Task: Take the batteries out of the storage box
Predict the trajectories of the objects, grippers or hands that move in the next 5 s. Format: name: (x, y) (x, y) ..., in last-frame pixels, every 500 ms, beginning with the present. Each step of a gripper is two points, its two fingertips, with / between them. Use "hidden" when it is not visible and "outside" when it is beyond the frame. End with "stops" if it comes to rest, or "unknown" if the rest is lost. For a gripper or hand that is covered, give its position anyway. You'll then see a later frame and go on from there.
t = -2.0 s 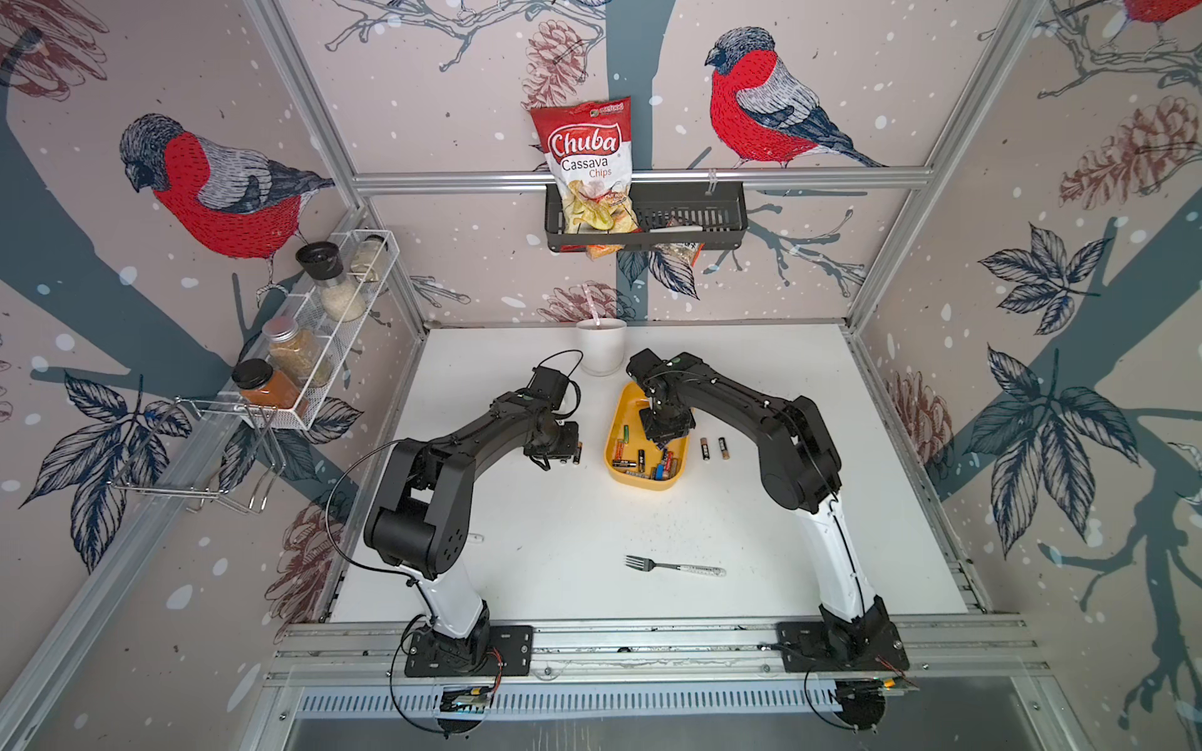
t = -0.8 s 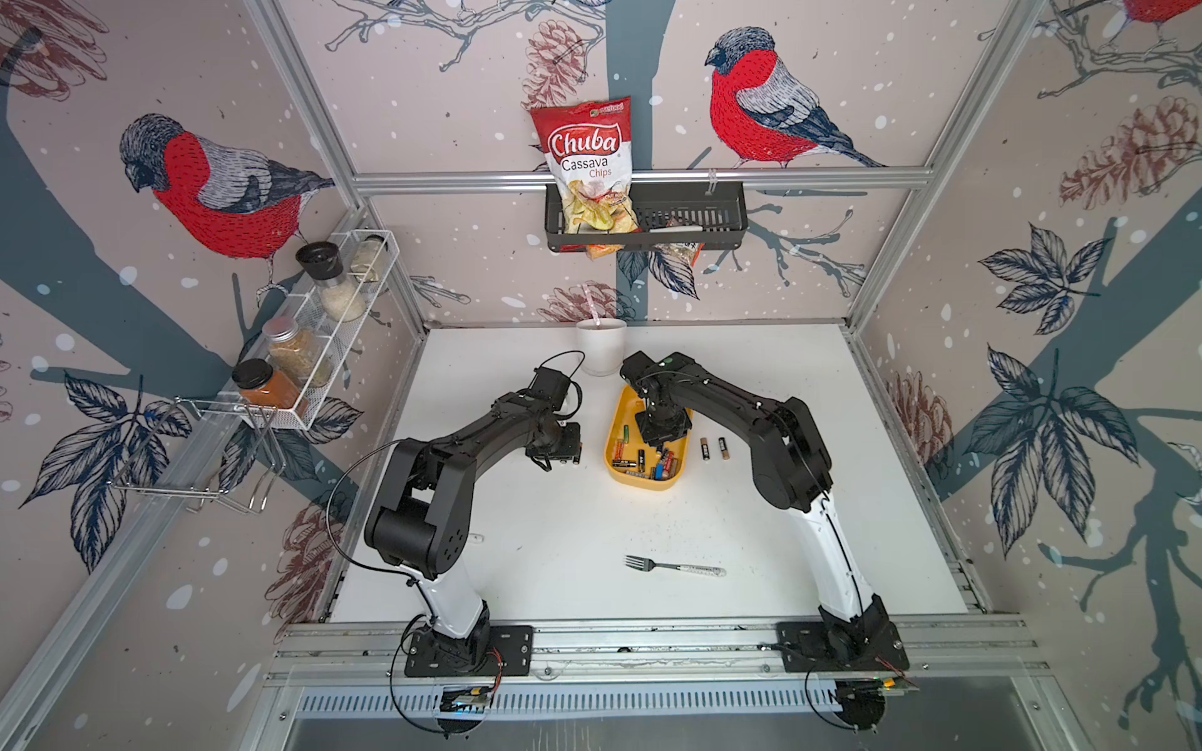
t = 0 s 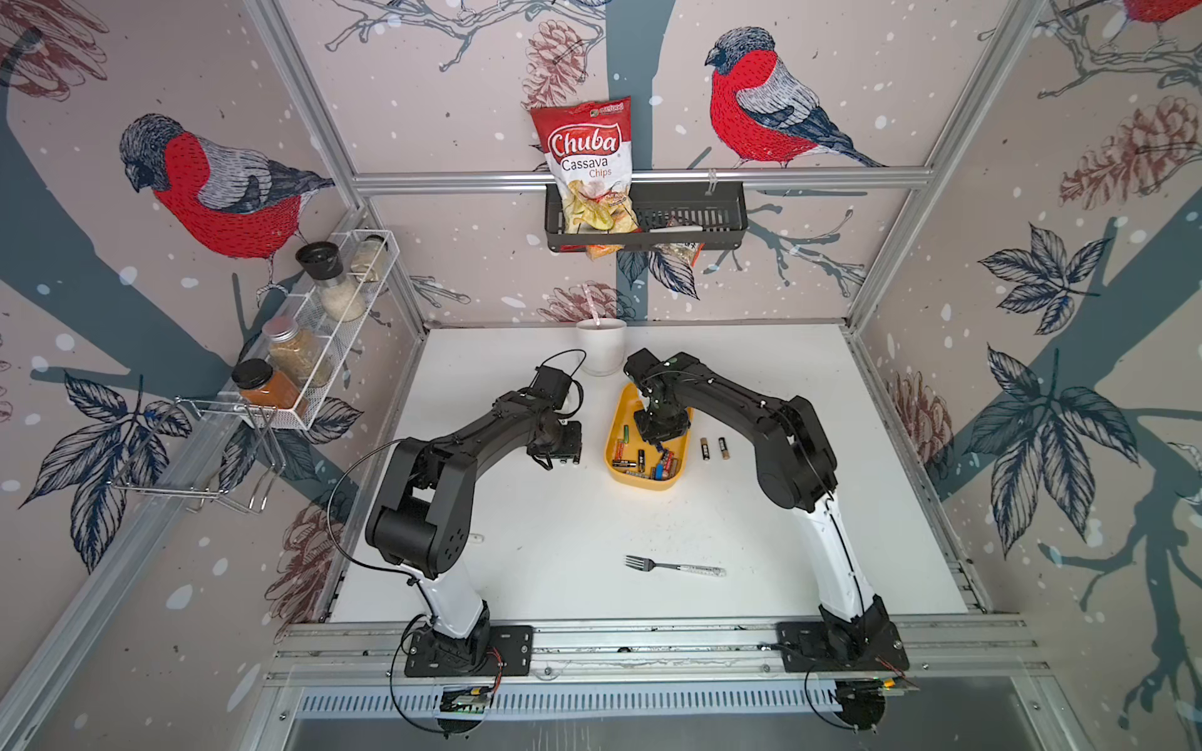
dark blue battery: (661, 447) (661, 446) (664, 433) (691, 417) (731, 428) (741, 444) stops
robot's right gripper: (651, 442)/(662, 439) (653, 444)/(659, 442) (655, 433)/(661, 431) (681, 404)/(688, 404) (738, 433)/(745, 432) (737, 443)/(743, 443) (736, 448)/(743, 448) (734, 449)/(744, 448) (733, 449)/(746, 447) (731, 438)/(746, 437) (696, 420)/(711, 418)

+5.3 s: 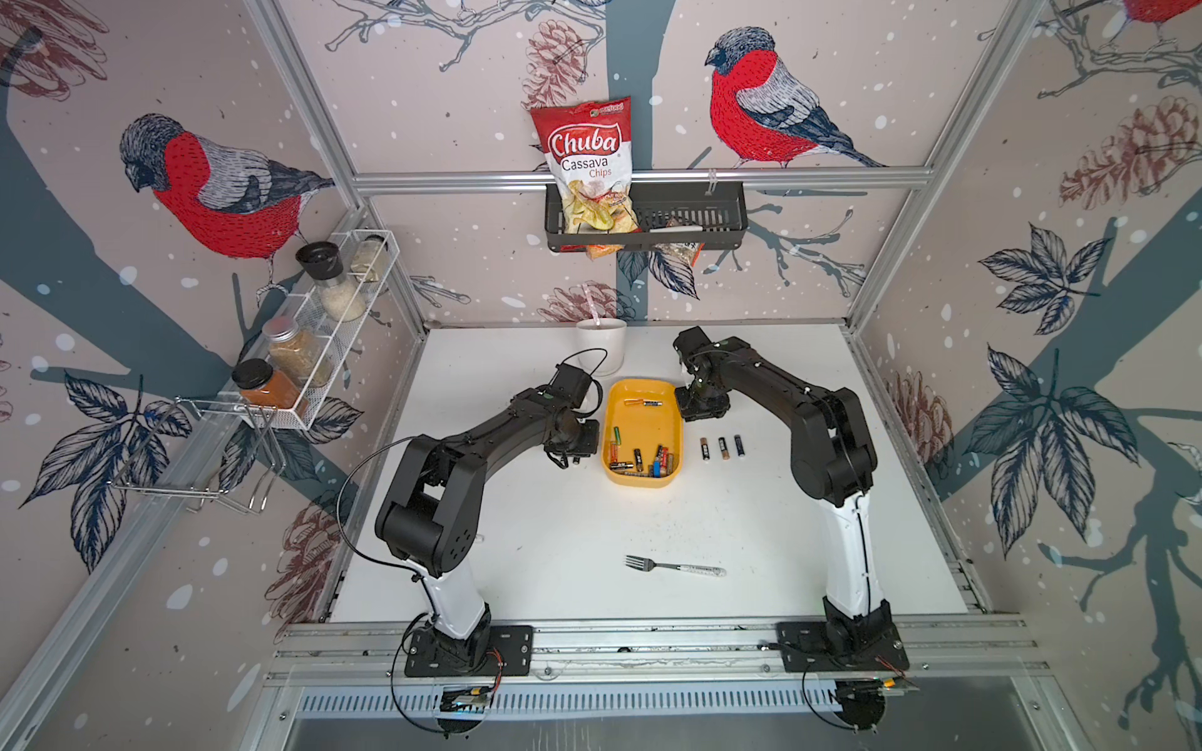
black battery: (637, 458) (635, 458) (635, 458) (635, 458) (635, 458) (634, 456) (630, 443) (607, 422) (564, 428) (549, 449) (547, 454)
robot's left gripper: (582, 449)/(592, 449) (579, 434)/(589, 434) (614, 442)/(625, 443) (630, 454)/(640, 455) (632, 457)/(639, 458) (634, 455)/(640, 456) (631, 435)/(637, 435) (607, 415)/(614, 414) (558, 422)/(565, 421) (545, 449)/(552, 448) (545, 450)/(552, 450)
robot's right gripper: (686, 419)/(700, 416) (696, 411)/(711, 408) (713, 409)/(729, 408) (721, 402)/(736, 401) (723, 400)/(739, 400) (719, 402)/(734, 401) (712, 399)/(727, 398) (706, 395)/(721, 394) (701, 393)/(716, 391) stops

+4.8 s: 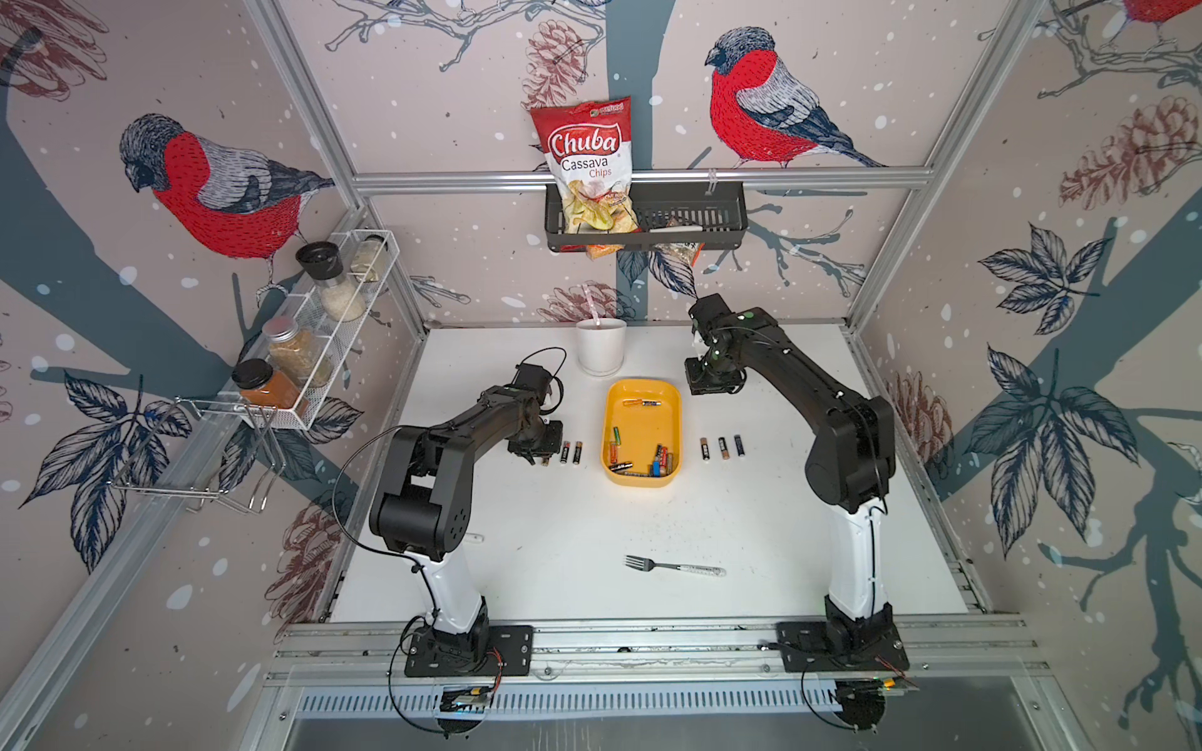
robot's right gripper: (692, 392)/(708, 390) (692, 393)/(707, 391) (692, 393)/(708, 392) (692, 393)/(708, 392) (692, 394)/(708, 392) (691, 394)/(707, 392) (668, 387)/(684, 385) (624, 423)/(639, 420) (616, 431)/(631, 428) stops

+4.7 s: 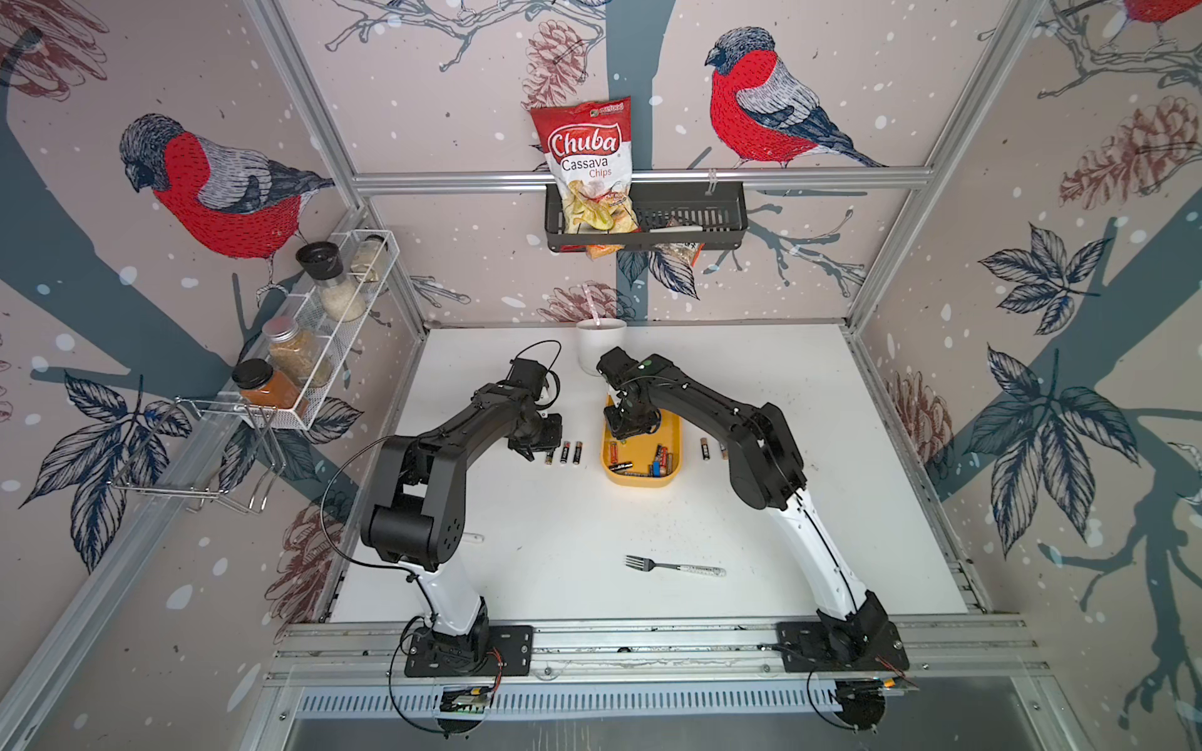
green battery: (616, 436) (624, 435) (631, 434) hidden hidden (755, 439) stops
robot's right gripper: (618, 436)/(629, 433) (623, 435)/(630, 433) (628, 428)/(633, 427) (643, 407)/(648, 405) (687, 399)/(693, 398) (742, 431)/(748, 431) (752, 441)/(758, 440) stops

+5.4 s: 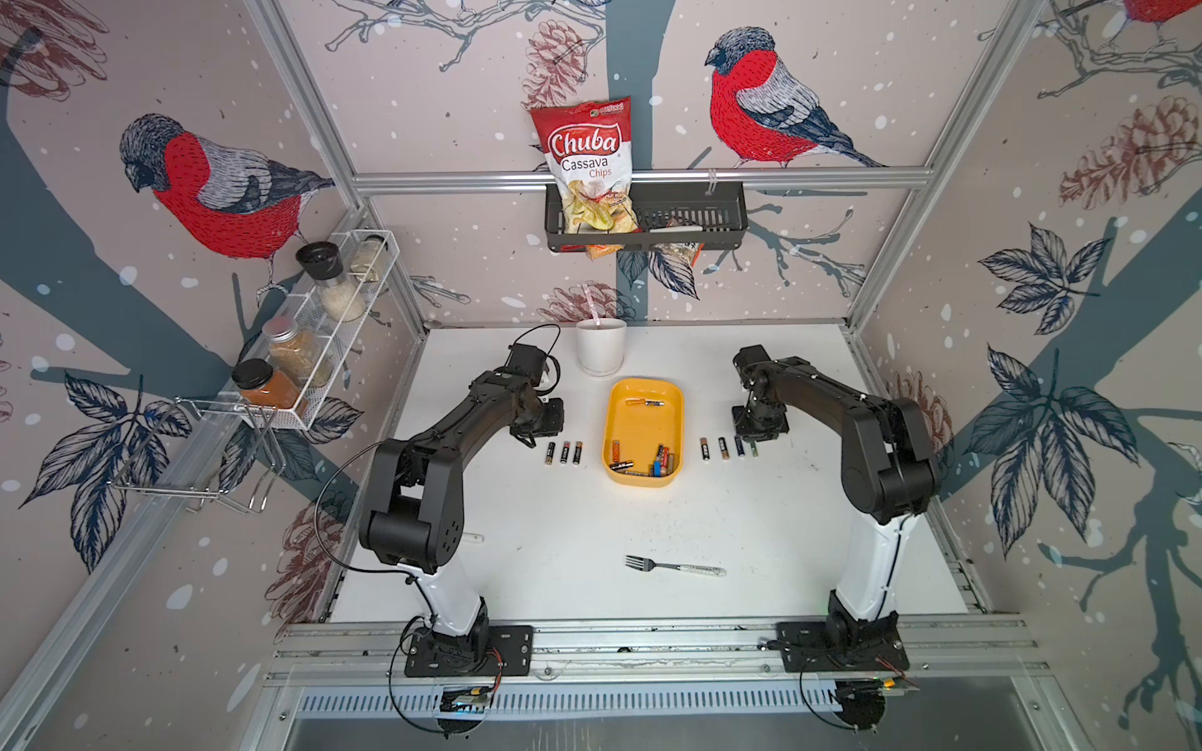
red battery: (616, 451) (616, 451) hidden hidden hidden hidden hidden hidden (624, 428) (572, 423) (541, 444)
robot's left gripper: (549, 429)/(560, 428) (569, 408)/(580, 408) (621, 430)/(632, 432) (616, 444)/(627, 448) (614, 448)/(624, 452) (616, 449)/(626, 453) (628, 452)/(634, 454) (632, 441)/(638, 443) (623, 420)/(629, 420) (571, 414)/(578, 414) (536, 440)/(543, 440)
robot's right gripper: (747, 440)/(757, 439) (741, 419)/(751, 419) (736, 408)/(746, 407) (737, 406)/(748, 406) (740, 407)/(750, 407) (742, 407)/(752, 407) (742, 403)/(752, 403) (736, 402)/(746, 402) (717, 396)/(727, 396) (698, 389)/(708, 388) (691, 390)/(700, 389)

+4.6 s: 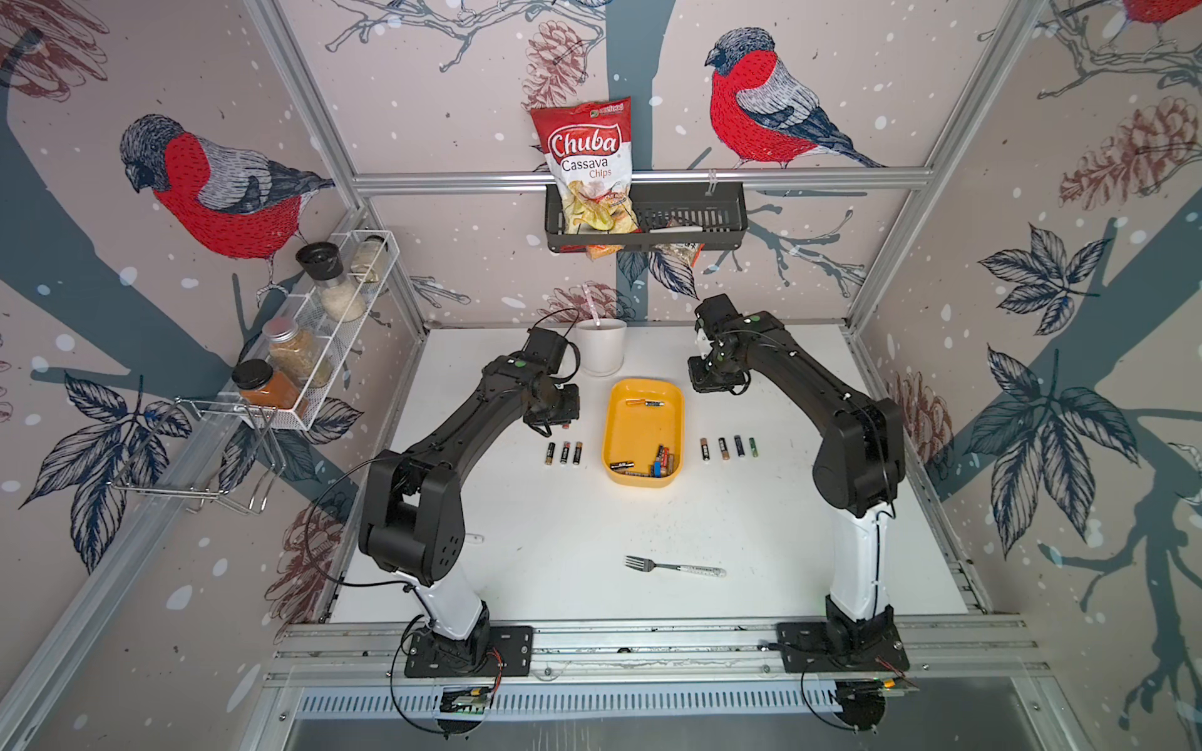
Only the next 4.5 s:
red battery: (565, 422) (537, 447) stops
robot's left gripper: (563, 416)/(569, 415) (534, 444)/(540, 444) (531, 453)/(538, 453) (530, 453)/(537, 453) (531, 454)/(538, 454) (529, 454)/(540, 454) stops
robot's right gripper: (696, 388)/(706, 387) (690, 389)/(700, 388) (690, 390)/(700, 389) (690, 391)/(700, 390) (691, 391)/(700, 390) (690, 391)/(700, 390) (689, 390)/(699, 389) (671, 390)/(681, 389) (650, 417)/(660, 415) (650, 443)/(661, 440)

